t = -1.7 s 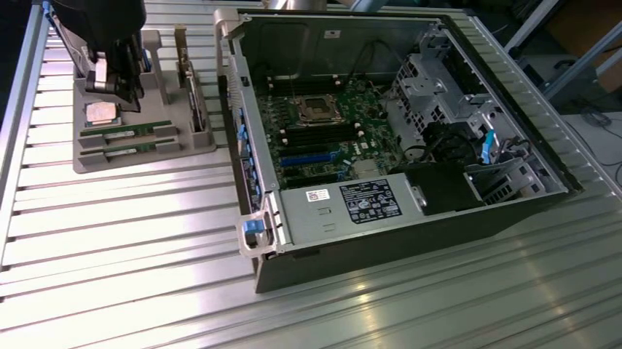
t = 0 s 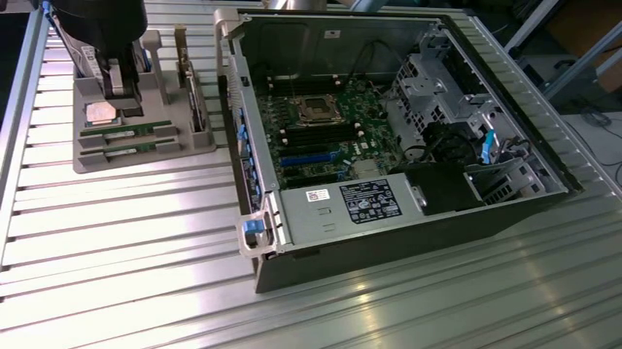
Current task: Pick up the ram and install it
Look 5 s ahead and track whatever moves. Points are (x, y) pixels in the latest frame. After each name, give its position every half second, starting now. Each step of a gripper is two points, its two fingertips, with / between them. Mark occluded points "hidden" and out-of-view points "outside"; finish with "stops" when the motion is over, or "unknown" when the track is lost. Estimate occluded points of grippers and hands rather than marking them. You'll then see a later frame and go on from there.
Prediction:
black robot gripper: (133, 116)/(133, 104) (134, 118)/(133, 106) (135, 120)/(133, 108) (136, 122)/(133, 109) (136, 123)/(134, 111) (137, 125)/(134, 112) (138, 126)/(135, 114) (139, 128)/(136, 115) stops

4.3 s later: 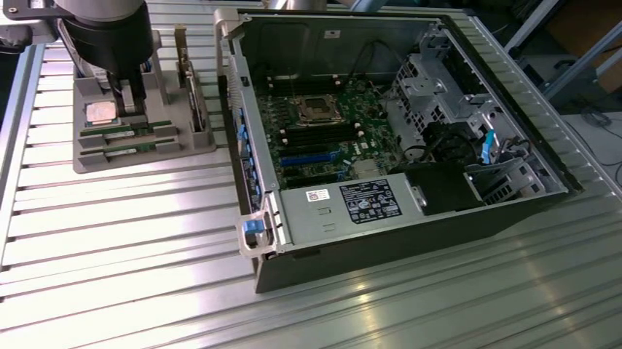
black robot gripper: (140, 130)/(137, 117) (140, 131)/(137, 119) (140, 132)/(138, 120) (141, 134)/(138, 121) (141, 135)/(138, 122) (138, 136)/(136, 124) (136, 138)/(134, 126) (134, 139)/(132, 127) stops

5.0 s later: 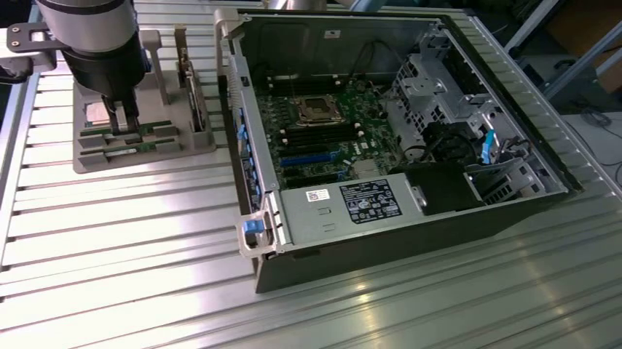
black robot gripper: (134, 143)/(132, 132) (134, 146)/(132, 134) (134, 147)/(132, 135) (134, 149)/(132, 137) (132, 150)/(130, 138) (131, 150)/(129, 139) (131, 151)/(129, 140) (131, 151)/(129, 141) stops

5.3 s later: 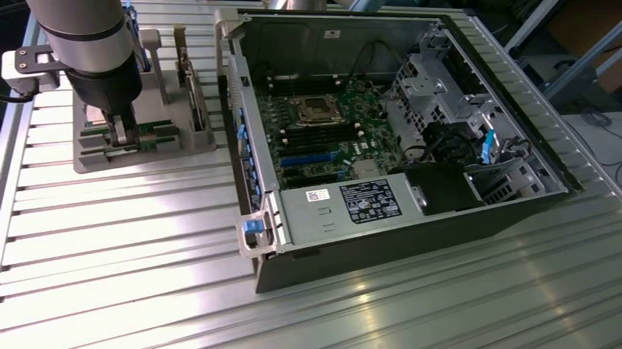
green RAM stick: (129, 148) (128, 145) (127, 142) (125, 140) (124, 137) (123, 134) (121, 132) (120, 130) (119, 128) (118, 126) (116, 123)
black robot gripper: (130, 149)/(129, 145) (129, 146)/(128, 142) (128, 143)/(127, 139) (126, 140)/(125, 136) (125, 137)/(124, 133) (124, 134)/(123, 130) (122, 132)/(121, 128) (121, 130)/(120, 126) (120, 127)/(119, 123) (119, 125)/(118, 121) (117, 122)/(117, 118)

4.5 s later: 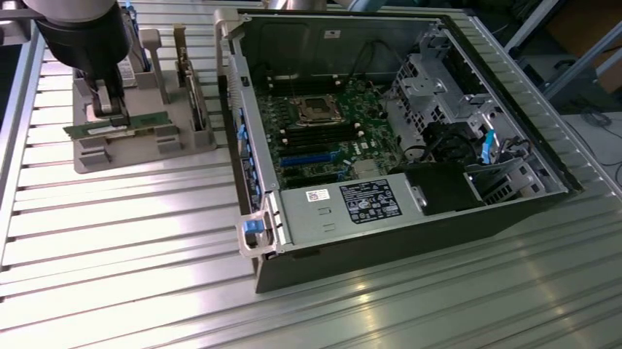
green RAM stick: (118, 126) (116, 123) (114, 121) (113, 118) (111, 115) (110, 113) (109, 110) (107, 107) (105, 103) (103, 99) (101, 96)
black robot gripper: (119, 125)/(118, 121) (117, 122)/(117, 118) (116, 120)/(115, 116) (115, 117)/(114, 113) (114, 115)/(113, 111) (113, 112)/(112, 108) (112, 109)/(111, 105) (110, 105)/(109, 101) (108, 101)/(107, 97) (105, 97)/(105, 94) (104, 94)/(104, 90)

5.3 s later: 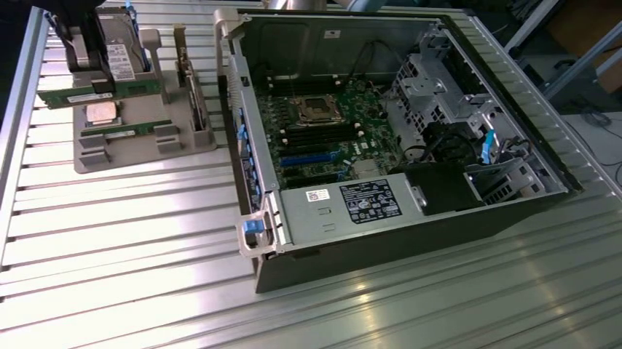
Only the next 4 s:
green RAM stick: (100, 94) (99, 91) (97, 88) (95, 84) (94, 81) (92, 77) (90, 74) (88, 71) (86, 68)
black robot gripper: (103, 92)/(103, 88) (102, 89)/(102, 85) (100, 85)/(100, 81) (98, 81)/(98, 77) (97, 78)/(97, 74) (96, 75)/(96, 71) (94, 72)/(94, 68) (93, 68)/(93, 65) (91, 65)/(91, 61)

